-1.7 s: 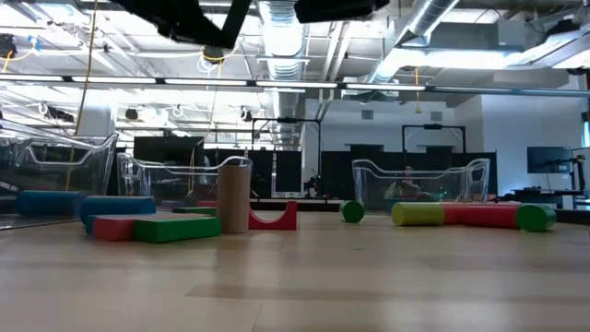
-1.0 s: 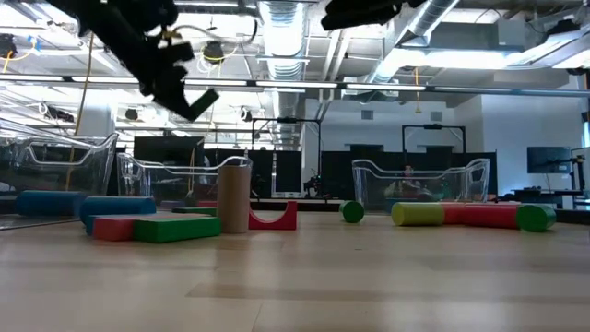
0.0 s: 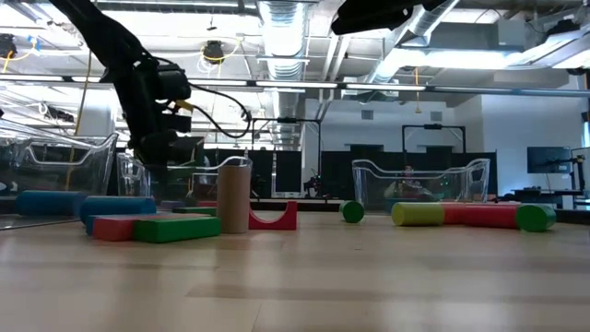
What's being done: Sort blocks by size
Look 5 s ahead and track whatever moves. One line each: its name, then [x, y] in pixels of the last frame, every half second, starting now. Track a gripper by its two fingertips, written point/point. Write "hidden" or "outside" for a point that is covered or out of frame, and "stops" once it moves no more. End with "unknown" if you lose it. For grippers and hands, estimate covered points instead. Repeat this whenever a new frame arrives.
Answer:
green flat block: [172, 173] [177, 185] [182, 197] stops
robot's left gripper: [161, 181]/[163, 182] [160, 181]/[162, 182] [165, 173]/[170, 174] [193, 133]/[197, 131] [215, 105]/[209, 97] [221, 107]/[206, 100] [240, 149]/[223, 148] [246, 163]/[228, 163] [254, 152]/[236, 151] [251, 159]/[225, 157] [256, 177]/[233, 178]
robot's right gripper: [340, 17]/[333, 31] [339, 15]/[332, 31] [339, 15]/[332, 31] [339, 16]/[332, 31] [343, 22]/[336, 38] [366, 33]/[355, 48] [382, 34]/[368, 51] [390, 37]/[375, 55] [391, 41]/[376, 58] [392, 81]/[376, 90] [391, 79]/[376, 89]

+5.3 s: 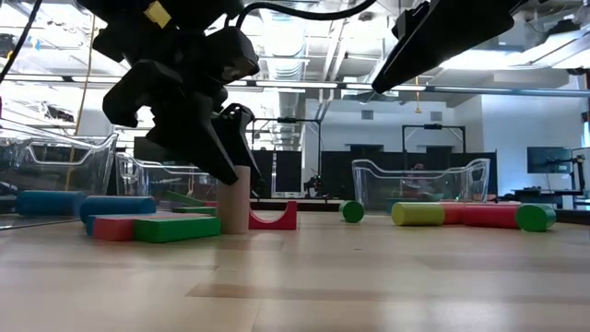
tan wooden cylinder: [233, 199] [238, 199] [259, 111] [252, 44] [257, 27] [260, 24] [266, 20] [265, 20] [263, 14] [251, 2] [218, 0]
robot's left gripper: [255, 179]/[234, 181] [251, 179]/[239, 181] [268, 103]/[258, 99] [259, 20]/[246, 10] [264, 8]/outside [264, 7]/outside outside [267, 4]/outside outside outside outside
robot's right gripper: [390, 79]/[375, 89] [390, 78]/[375, 88] [381, 77]/[370, 87] [311, 33]/[314, 50] [285, 11]/[289, 34] [264, 37]/[273, 58] [250, 47]/[258, 64] [250, 47]/[257, 60] [251, 45]/[257, 58] outside/[235, 19] outside/[192, 3]

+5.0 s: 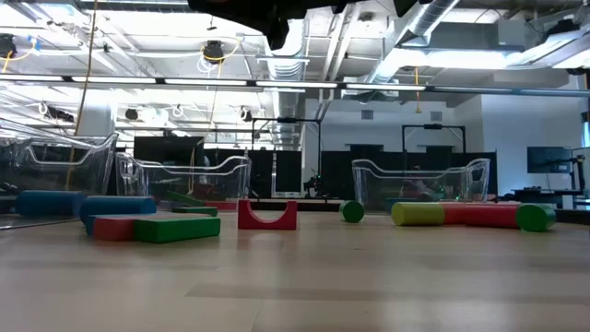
tan wooden cylinder: [218, 0] [218, 0] [217, 1] [216, 3] [172, 3] [100, 64] [27, 126] [9, 161] [5, 190] [1, 208] [1, 208]
robot's left gripper: outside outside outside outside outside [104, 45]/[78, 31] [42, 132]/[12, 122] [41, 136]/[12, 124] [71, 120]/[38, 104] [158, 15]/outside [170, 71]/[134, 54]
robot's right gripper: outside/[192, 3] outside/[192, 6] outside/[194, 12] outside/[194, 16] outside/[197, 24] [219, 64]/[223, 83] [267, 117]/[265, 130] [300, 129]/[291, 143] [318, 140]/[307, 153] [324, 130]/[311, 144] [349, 53]/[335, 71]

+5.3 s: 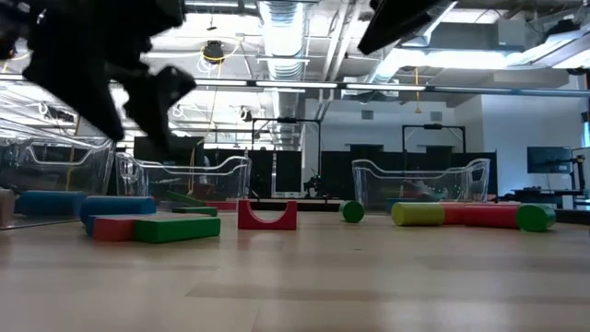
tan wooden cylinder: [0, 208] [3, 196] hidden hidden hidden hidden hidden hidden hidden hidden hidden
blue cylinder: [52, 204] hidden [1, 205] [2, 205] [3, 205] [4, 205] [5, 205] [11, 204] stops
clear plastic bin: [46, 175] [17, 171] [17, 171] [18, 172] [18, 172] [19, 172] [21, 172] stops
robot's left gripper: [163, 146]/[122, 140] [140, 212]/[91, 214] [153, 173]/[105, 167] [137, 104]/[103, 98] [48, 115]/[13, 108] [14, 159]/outside [27, 166]/[23, 166] [45, 162]/[21, 165] [92, 107]/[62, 106] [153, 94]/[122, 88] [132, 188]/[90, 188]
robot's right gripper: [380, 26]/[362, 49] [390, 7]/[369, 33] [390, 8]/[370, 33] [391, 14]/[371, 38] [394, 35]/[373, 56] [393, 33]/[371, 54] [380, 26]/[361, 49] [381, 26]/[362, 48] [384, 23]/[364, 46] [387, 20]/[366, 44] [401, 14]/[375, 40]

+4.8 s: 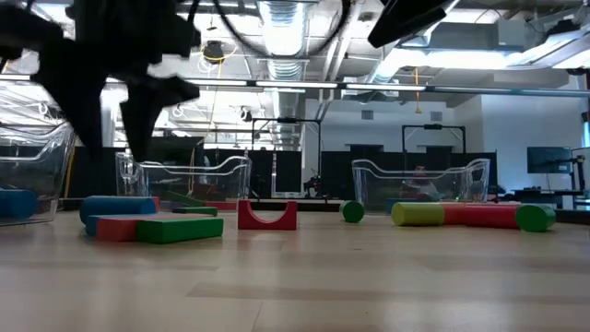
blue flat block: [127, 224] [127, 224] [127, 224] [129, 224] [134, 224] [134, 224] [143, 224] [153, 223] [165, 222] [169, 222] [172, 221]
red flat block: [139, 228] [139, 228] [139, 228] [145, 228] [170, 230] stops
green flat block: [179, 230] [179, 230] [179, 230] [185, 230] [208, 232] stops
blue cylinder: [117, 211] [117, 211] [117, 211] [117, 211] [117, 211] [117, 211] [110, 211] [104, 211] [99, 211] stops
robot's left gripper: [135, 161]/[97, 158] [155, 190]/[100, 190] [126, 204]/[63, 196] [146, 215]/[89, 209] [179, 190]/[126, 179] [161, 208]/[129, 207] [154, 226]/[126, 219] [175, 224]/[143, 222] [181, 215]/[143, 217] [190, 198]/[166, 197] [168, 221]/[143, 221]
robot's right gripper: [395, 17]/[371, 42] [401, 14]/[375, 40] [402, 15]/[376, 41] [402, 9]/[376, 37] [407, 9]/[380, 37] [414, 11]/[384, 38] [414, 13]/[385, 39] [414, 14]/[385, 39] [408, 18]/[382, 42] [414, 13]/[386, 39] [415, 15]/[386, 41]

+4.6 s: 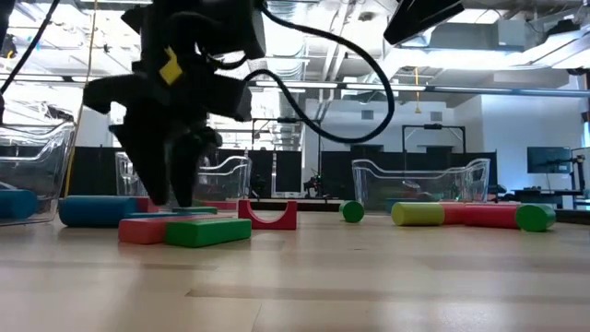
blue flat block: [169, 222] [173, 220] [177, 219] [181, 217] [197, 156] [214, 95] [230, 34] [216, 6] [212, 2] [202, 2] [197, 2]
robot's left gripper: [183, 204]/[160, 203] [167, 224]/[142, 226] [166, 227]/[153, 231] [177, 219]/[166, 222] [202, 177]/[191, 177] [196, 142]/[181, 140] [230, 56]/[215, 48] [227, 15]/outside outside outside outside
robot's right gripper: [415, 14]/[386, 40] [415, 16]/[386, 41] [413, 16]/[385, 41] [402, 24]/[382, 39] outside outside outside outside outside outside outside

